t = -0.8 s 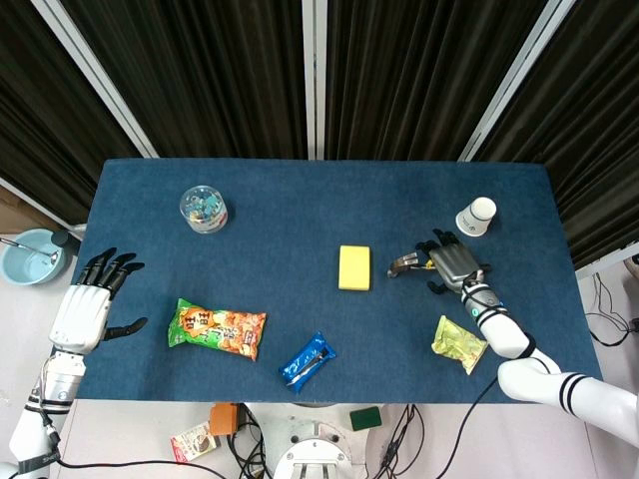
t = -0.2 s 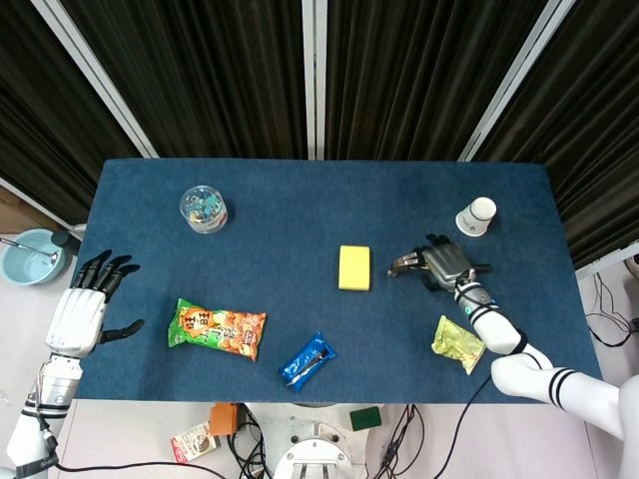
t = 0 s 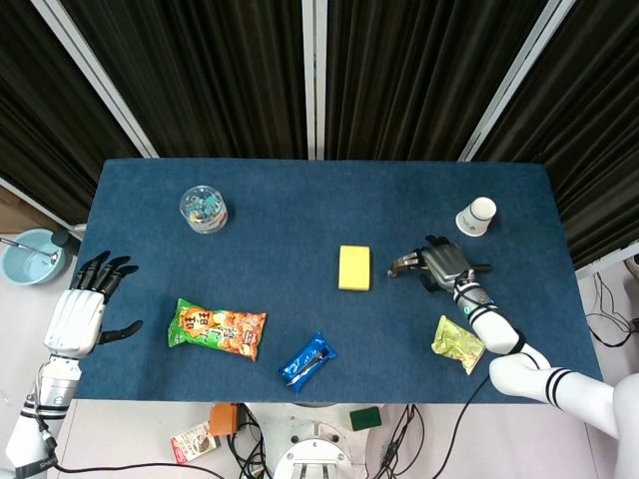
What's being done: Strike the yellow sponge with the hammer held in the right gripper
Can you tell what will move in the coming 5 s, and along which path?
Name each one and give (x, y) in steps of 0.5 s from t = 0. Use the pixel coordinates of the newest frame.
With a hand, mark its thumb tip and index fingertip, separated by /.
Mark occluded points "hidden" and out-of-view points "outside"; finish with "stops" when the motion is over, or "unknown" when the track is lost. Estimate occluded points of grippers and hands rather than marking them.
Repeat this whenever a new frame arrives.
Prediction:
claw hammer with black handle: (437, 265) (437, 265) (436, 259) (436, 254) (430, 254) (414, 259) (405, 260) (403, 261) (422, 249) (419, 242) (417, 230)
left robot hand: (142, 322)/(138, 267) (140, 322)/(136, 267) (140, 322)/(136, 268) (138, 325)/(133, 270) (136, 327)/(131, 272) (133, 329)/(128, 275) (132, 330)/(127, 276) (129, 332)/(124, 277) (130, 333)/(125, 278) (126, 335)/(119, 281) (120, 333)/(114, 278)
right robot hand: (421, 275)/(416, 252) (424, 272)/(418, 255) (422, 269)/(415, 256) (420, 268)/(413, 253) (413, 268)/(405, 253) (395, 271)/(388, 257) (387, 271)/(380, 258) (385, 271)/(378, 258) (402, 255)/(397, 243) (400, 250)/(396, 238) (424, 263)/(428, 202)

